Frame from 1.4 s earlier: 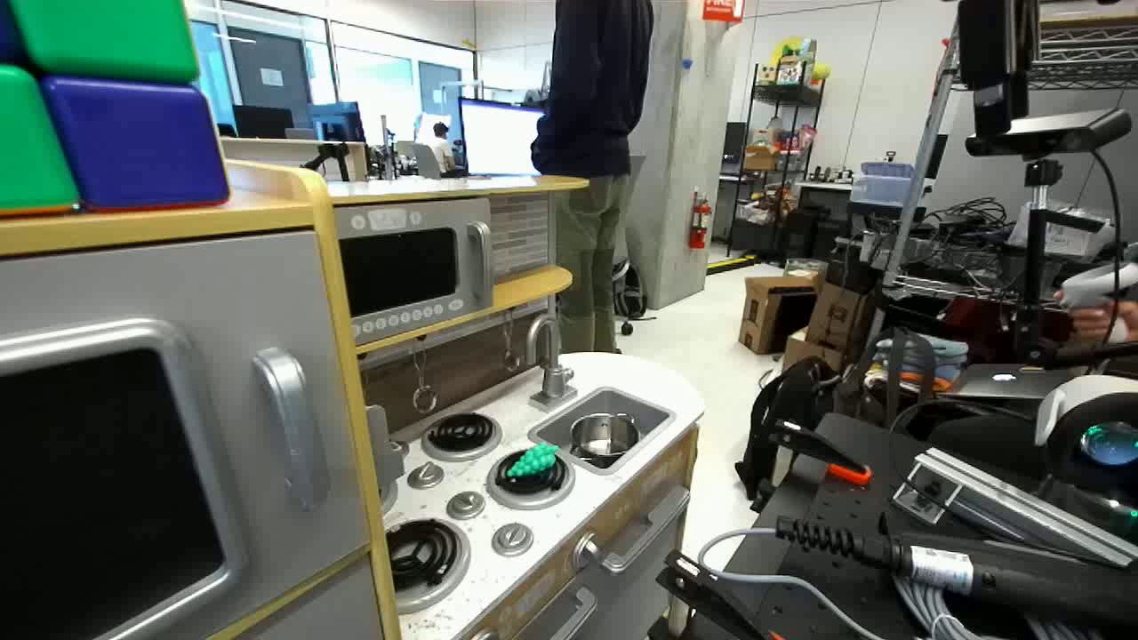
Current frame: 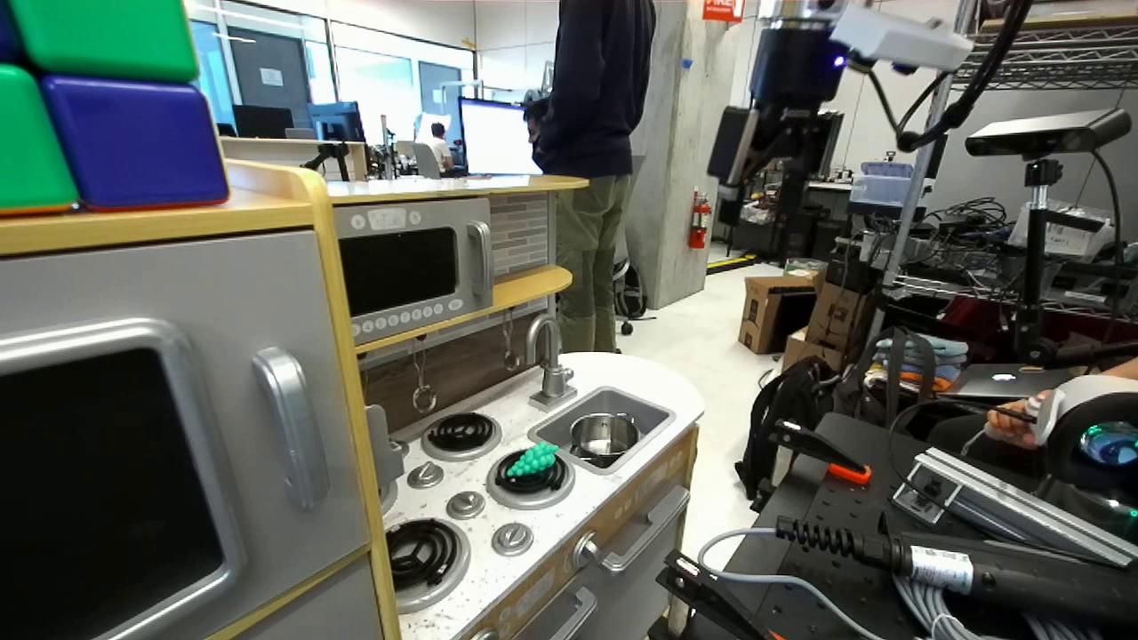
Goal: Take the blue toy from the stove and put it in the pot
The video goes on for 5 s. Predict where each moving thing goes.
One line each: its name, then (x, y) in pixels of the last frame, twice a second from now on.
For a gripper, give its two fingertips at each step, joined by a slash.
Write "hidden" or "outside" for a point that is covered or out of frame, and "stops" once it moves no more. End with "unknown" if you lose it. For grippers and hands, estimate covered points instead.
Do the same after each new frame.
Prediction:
gripper: (784, 215)/(731, 224) (697, 272)/(637, 287) (683, 272)/(627, 289) (659, 308)/(626, 337) (599, 322)/(586, 356) (560, 333)/(569, 368) (556, 335)/(572, 370) (530, 396)/(550, 430) (525, 423)/(544, 454) (513, 455)/(531, 487) (517, 467)/(529, 488)

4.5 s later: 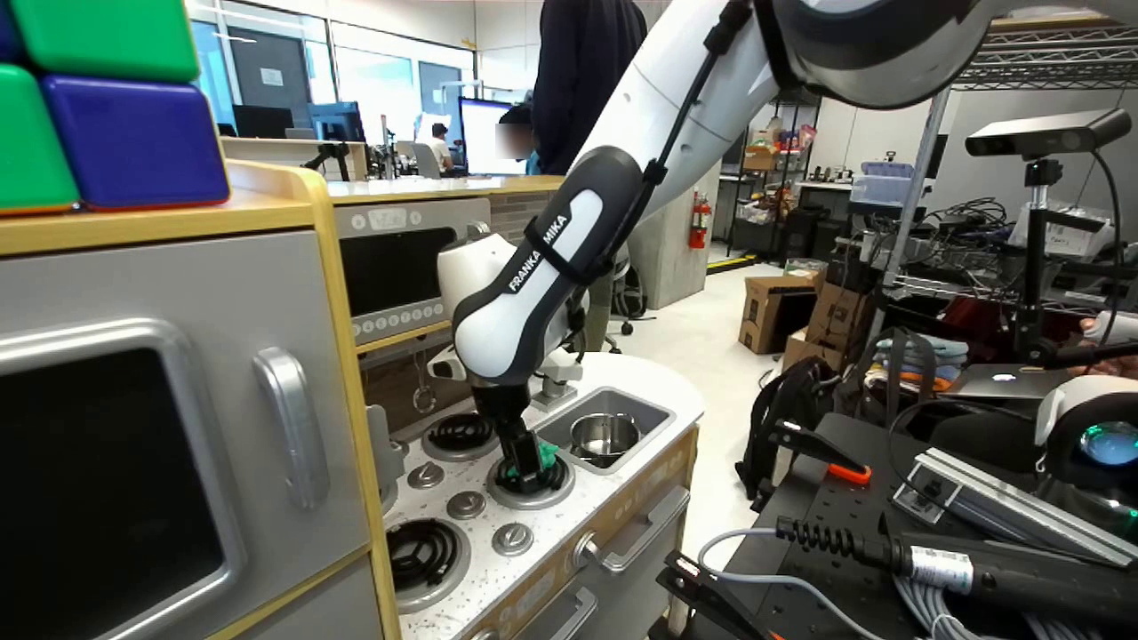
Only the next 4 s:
blue-green toy grapes: (532, 460) (536, 458) (546, 443) (577, 414) (606, 391) (612, 409) (599, 448) stops
gripper: (513, 453)/(531, 484) (518, 468)/(529, 489) (521, 447)/(525, 457) (559, 410)/(561, 420) (590, 389)/(590, 397) (600, 401)/(599, 410) (596, 395)/(594, 420) (597, 420)/(605, 452) (570, 411)/(581, 449)

